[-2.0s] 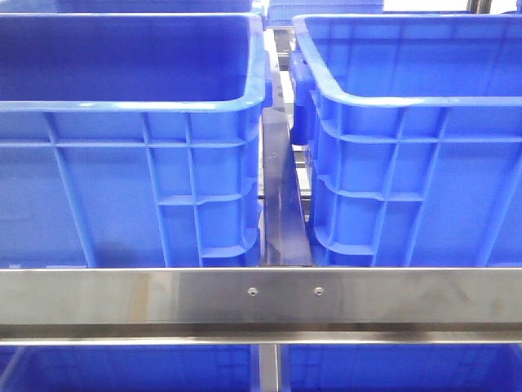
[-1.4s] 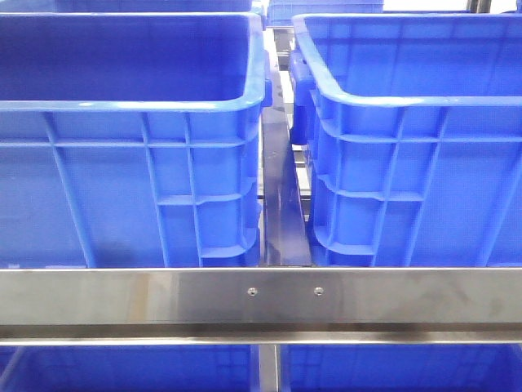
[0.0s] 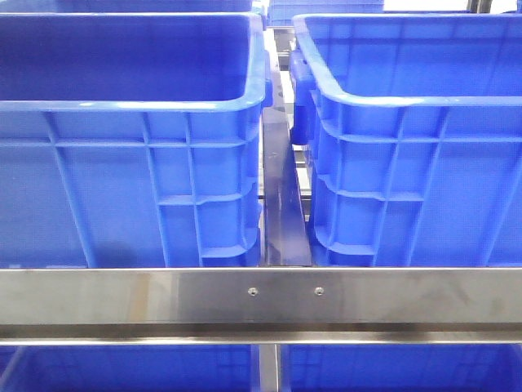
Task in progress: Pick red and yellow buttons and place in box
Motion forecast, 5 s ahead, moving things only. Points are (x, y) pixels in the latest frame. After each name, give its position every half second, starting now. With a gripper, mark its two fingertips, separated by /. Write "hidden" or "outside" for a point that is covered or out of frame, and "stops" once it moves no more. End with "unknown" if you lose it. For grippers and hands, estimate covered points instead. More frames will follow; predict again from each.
left gripper: outside outside (14, 40)/(69, 38) (72, 119)/(128, 116) (85, 167)/(132, 165) (102, 147)/(122, 142) (110, 39)/(129, 20) outside outside outside outside

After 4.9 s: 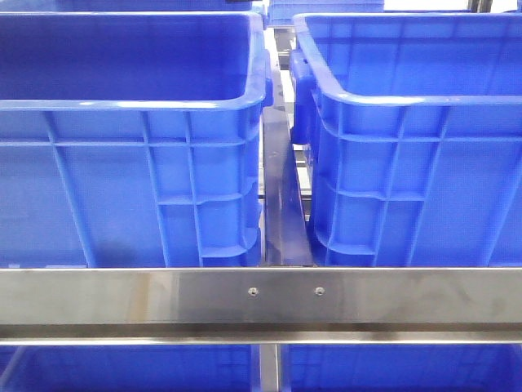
right gripper: outside outside outside outside outside outside outside (440, 26)/(470, 29) (416, 68)/(446, 70) (400, 98)/(429, 100) (393, 99)/(434, 103)

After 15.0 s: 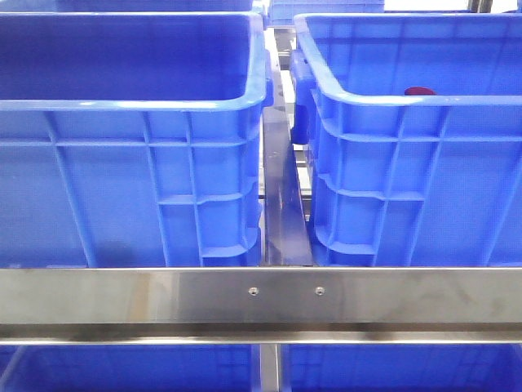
yellow push button: hidden hidden (512, 90) hidden hidden (502, 109) stops
right gripper: outside outside (502, 65)/(520, 67) (484, 92)/(515, 94) (473, 98)/(520, 101) (489, 48)/(520, 51) outside outside outside outside outside

